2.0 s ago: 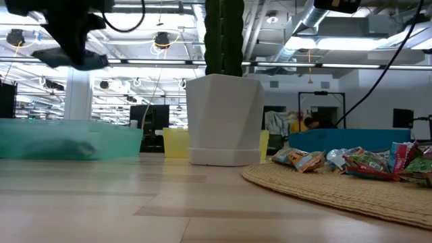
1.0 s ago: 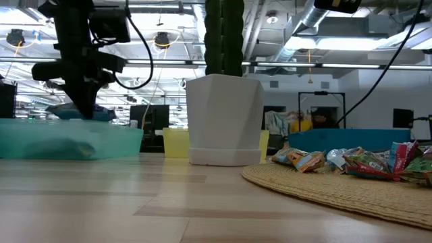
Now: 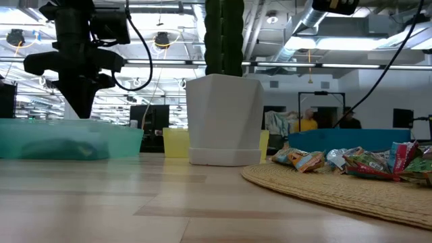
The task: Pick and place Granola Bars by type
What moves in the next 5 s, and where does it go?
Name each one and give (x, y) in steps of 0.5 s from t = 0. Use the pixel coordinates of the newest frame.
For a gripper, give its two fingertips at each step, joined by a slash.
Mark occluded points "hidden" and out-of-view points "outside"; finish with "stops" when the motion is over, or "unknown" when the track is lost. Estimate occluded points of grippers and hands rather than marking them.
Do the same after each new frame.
yellow and purple granola bar: (395, 162) (395, 162) (395, 162) (395, 162) (395, 162) (395, 162) (397, 163) (400, 164) (399, 161) (391, 133) (369, 72)
red and light blue granola bar: (403, 157) (403, 157) (403, 157) (403, 157) (403, 157) (403, 157) (403, 157) (404, 157) (405, 158) (402, 151) (380, 119)
green and red granola bar: (369, 166) (369, 166) (369, 166) (369, 166) (369, 166) (369, 166) (366, 166) (362, 165) (362, 166) (361, 166) (356, 165)
robot's left gripper: (87, 117)/(85, 117) (97, 103)/(95, 102) (151, 27)/(150, 23) outside outside outside outside stops
robot's right gripper: outside outside outside/(431, 30) outside (425, 135)/(420, 132) (410, 136)/(408, 134) (425, 156)/(421, 152) (426, 158)/(425, 157) (427, 158)/(427, 158) (411, 136)/(411, 136) (367, 45)/(367, 45)

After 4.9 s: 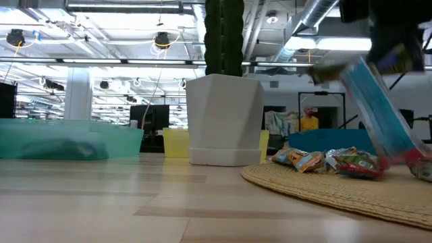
yellow and purple granola bar: (363, 68) (390, 89) (391, 89) (378, 78) hidden hidden hidden hidden hidden hidden hidden
red and light blue granola bar: (382, 113) (372, 139) (369, 148) stops
robot's right gripper: (370, 61)/(370, 61) (399, 67)/(399, 67) (421, 116)/(421, 116) (384, 67)/(384, 67) outside outside outside outside outside stops

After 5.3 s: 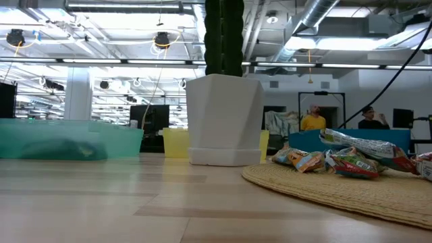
yellow and purple granola bar: hidden hidden hidden hidden hidden hidden (57, 26) (55, 37) (60, 81) (68, 108) (66, 127)
robot's left gripper: outside outside outside outside outside outside (73, 30)/(71, 29) (70, 40)/(68, 40) (73, 85)/(70, 85) (83, 111)/(80, 111) (72, 134)/(69, 134)
robot's right gripper: outside outside outside outside outside outside/(300, 18) (301, 9)/(298, 35) (297, 13)/(295, 38) (297, 14)/(295, 38) (295, 16)/(294, 40) (291, 20)/(291, 43)

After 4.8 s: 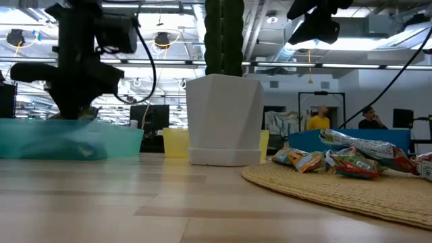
yellow and purple granola bar: (67, 124) (63, 133) (61, 142) (59, 146) stops
robot's left gripper: (78, 126)/(75, 126) (70, 135)/(66, 135) (73, 135)/(62, 134) (96, 101)/(89, 99) (118, 12)/(114, 1) outside outside outside (103, 1)/outside (105, 14)/(95, 1) (108, 40)/(98, 29)
robot's right gripper: (291, 20)/(291, 43) (291, 20)/(292, 43) (291, 20)/(292, 43) (294, 24)/(295, 46) (298, 28)/(298, 49) (298, 27)/(298, 49) (299, 27)/(299, 49) (307, 30)/(307, 52) (318, 33)/(317, 56) (326, 36)/(323, 58) (328, 37)/(325, 60)

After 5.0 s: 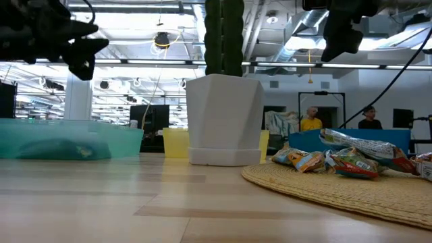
robot's left gripper: (108, 40)/(98, 29) (100, 46)/(87, 35) (96, 33)/(81, 21) (97, 45)/(82, 34) stops
robot's right gripper: (328, 37)/(325, 60) (330, 41)/(327, 62) (330, 40)/(327, 62) (330, 40)/(327, 62) (354, 24)/(360, 54) (388, 40)/(389, 64) outside outside outside outside outside

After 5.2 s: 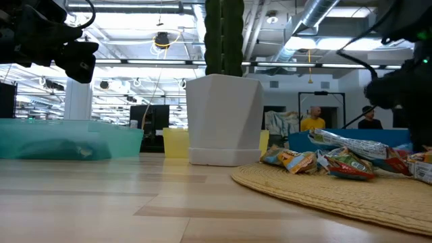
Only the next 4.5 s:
red and light blue granola bar: (417, 154) (358, 96) (306, 38) (299, 24) (284, 38) (275, 46) hidden hidden hidden hidden
robot's right gripper: (422, 160)/(425, 161) (337, 94)/(338, 95) (299, 35)/(300, 36) (293, 20)/(294, 21) (288, 28)/(288, 29) (255, 58)/(256, 59) (241, 97)/(242, 98) (240, 115)/(241, 116) (242, 116)/(246, 118) (245, 94)/(248, 96)

